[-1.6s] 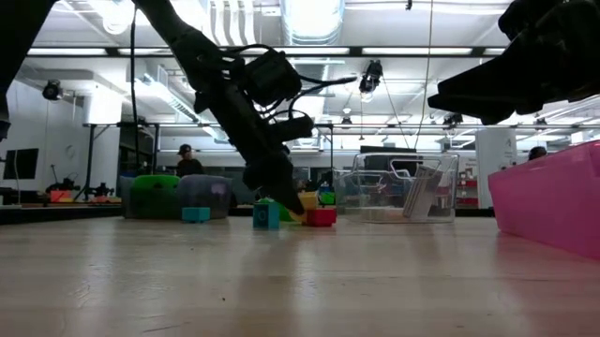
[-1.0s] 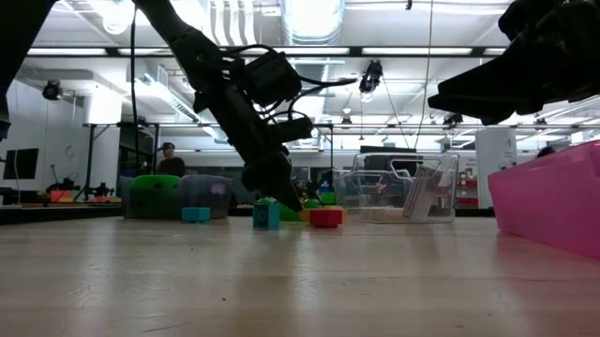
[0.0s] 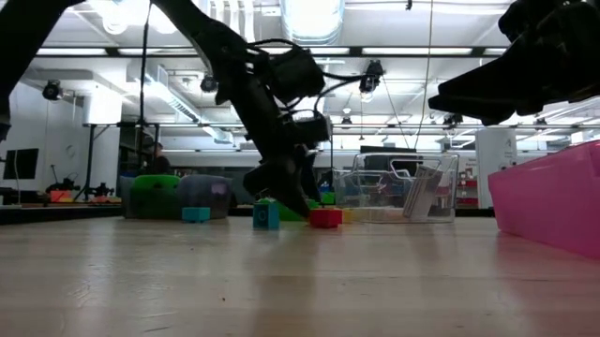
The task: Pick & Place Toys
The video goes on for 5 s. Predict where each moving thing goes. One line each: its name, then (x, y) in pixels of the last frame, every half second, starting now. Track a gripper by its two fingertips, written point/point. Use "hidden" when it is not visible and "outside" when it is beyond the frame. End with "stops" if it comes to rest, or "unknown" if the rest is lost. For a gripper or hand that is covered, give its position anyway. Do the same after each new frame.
orange curved block: (319, 215) (315, 216) (312, 192) (311, 130) (300, 95) (289, 92) (289, 90) (289, 93) (287, 89) (319, 74) (395, 79)
robot's left gripper: (317, 201)/(307, 218) (311, 217)/(305, 226) (290, 205)/(286, 209) (311, 133)/(308, 129) (301, 115)/(297, 109) (292, 106)/(287, 99) (293, 105)/(288, 98) (292, 109)/(286, 103) (287, 129)/(277, 122) (283, 142)/(264, 135) (281, 146)/(262, 138)
robot's right gripper: (436, 93)/(428, 105) (437, 96)/(428, 107) (437, 96)/(428, 107) (411, 108)/(408, 116) (318, 90)/(329, 99) (301, 81)/(312, 95) (277, 78)/(287, 95) (274, 78)/(281, 88) (276, 81)/(281, 88) (296, 26)/(296, 37) (373, 58)/(367, 70)

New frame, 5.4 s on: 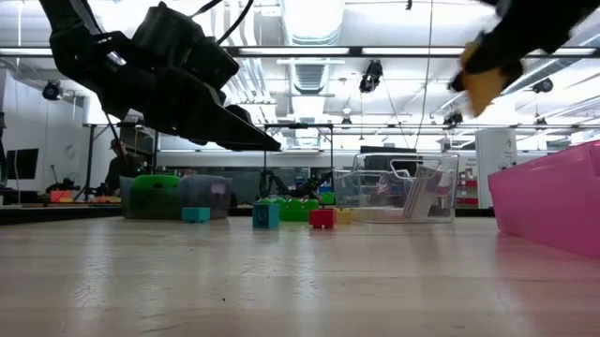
orange curved block: (480, 80) (574, 118) hidden hidden hidden hidden hidden hidden hidden hidden hidden
teal square block: (266, 216) (266, 216) (266, 216) (266, 216) (266, 216) (266, 216) (266, 216) (266, 216) (266, 216) (270, 215) (279, 202)
robot's left gripper: (280, 148)/(262, 141) (279, 149)/(262, 143) (279, 150)/(263, 143) (279, 150)/(264, 144) (280, 149)/(266, 142) (278, 155)/(265, 147) (266, 173)/(259, 182) (266, 182)/(250, 195) (279, 205)/(266, 222) (267, 215)/(262, 221) (266, 216)/(264, 219)
robot's right gripper: (460, 76)/(452, 88) (575, 131)/(559, 140) outside outside/(573, 152) (447, 11)/(436, 34) outside/(388, 17) (401, 37)/(392, 53) (406, 34)/(393, 50) (406, 34)/(393, 51) (406, 37)/(394, 54) (399, 53)/(390, 68)

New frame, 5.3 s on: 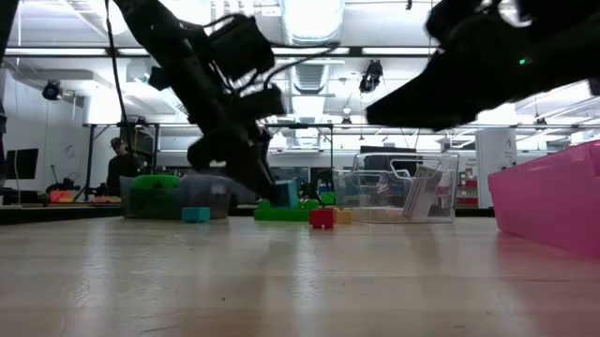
teal square block: (284, 195) (304, 161) (311, 149) (314, 142) (329, 117) (347, 87) (393, 72) (481, 79) hidden hidden hidden
robot's left gripper: (276, 197)/(274, 199) (298, 165)/(297, 165) (305, 156)/(304, 156) (310, 149)/(308, 148) (307, 151)/(305, 151) (277, 96)/(261, 87) (245, 77)/(227, 63) (244, 92)/(226, 80) (244, 100)/(225, 89) stops
robot's right gripper: (367, 113)/(367, 120) (320, 138)/(328, 141) (316, 146)/(327, 146) (313, 142)/(324, 143) (316, 143)/(319, 143) (305, 87)/(305, 91) (386, 86)/(381, 92) (484, 81)/(477, 89) (598, 171)/(588, 171) outside/(591, 209) (488, 67)/(474, 86)

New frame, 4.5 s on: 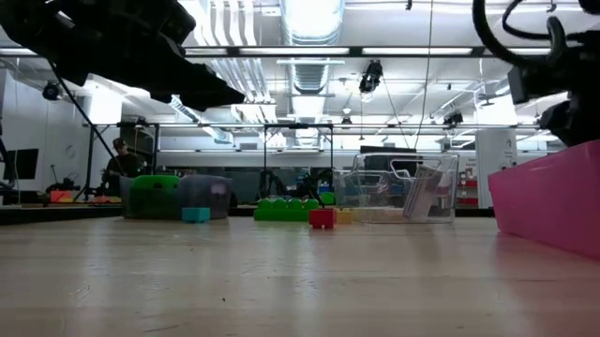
long green block: (287, 210) (287, 210) (287, 210) (287, 210) (287, 210) (285, 211) (278, 211) (276, 198) (289, 134) (303, 64) (323, 45)
robot's left gripper: (244, 100)/(226, 89) (244, 100)/(227, 88) (246, 112)/(233, 101) (274, 175)/(274, 181) (289, 183)/(287, 191) (283, 208)/(278, 214) (266, 220)/(265, 222) (258, 213)/(258, 214) (282, 142)/(281, 137) (303, 63)/(297, 53) (348, 79)/(346, 67)
robot's right gripper: outside/(591, 209) (488, 67)/(474, 86) outside/(389, 26) (415, 19)/(395, 52) (430, 29)/(402, 62) (433, 25)/(402, 60) (433, 29)/(402, 63) (433, 30)/(402, 64) (430, 25)/(401, 59) (390, 15)/(383, 50) (368, 8)/(368, 41)

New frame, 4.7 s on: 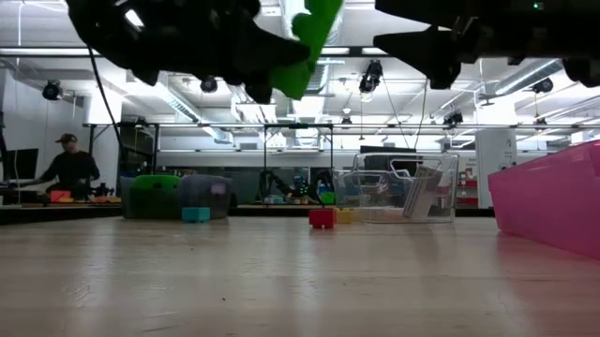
long green block: (308, 36) (333, 51) (357, 65) (369, 59) (420, 47) (522, 62) (579, 100) (566, 138) stops
robot's left gripper: (314, 66)/(309, 56) (368, 78)/(366, 65) (370, 90)/(368, 79) (336, 73)/(321, 47) (262, 88)/(244, 69) (260, 96)/(242, 78) (260, 96)/(242, 78) (260, 96)/(243, 78) (260, 96)/(243, 78) (259, 97)/(243, 80) (273, 137)/(265, 127)
robot's right gripper: (376, 7)/(374, 42) (365, 20)/(366, 51) (348, 42)/(349, 53) (352, 38)/(353, 48) (375, 45)/(373, 54) (516, 49)/(505, 58) (592, 136)/(574, 136) (568, 87)/(535, 102) outside/(418, 3) outside (436, 3)/(409, 40)

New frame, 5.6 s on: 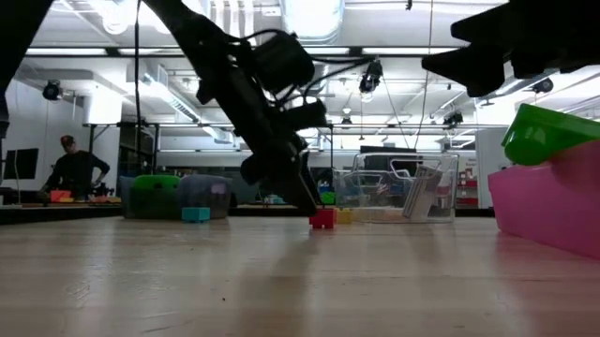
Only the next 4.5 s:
red square block: (322, 218) (322, 218) (323, 218) (369, 179) (407, 121) hidden hidden hidden hidden hidden
robot's left gripper: (318, 199)/(314, 212) (326, 216)/(318, 227) (321, 217)/(321, 222) (367, 183)/(367, 182) (402, 135)/(401, 131) (471, 102)/(474, 95) (523, 96)/(532, 86) (520, 107)/(539, 87) (482, 74)/(495, 41) (354, 144)/(363, 132)
robot's right gripper: (448, 32)/(421, 63) (436, 45)/(412, 74) (436, 43)/(412, 72) (433, 14)/(410, 49) outside/(438, 15) outside outside/(455, 0) outside/(454, 2) outside outside/(431, 6)

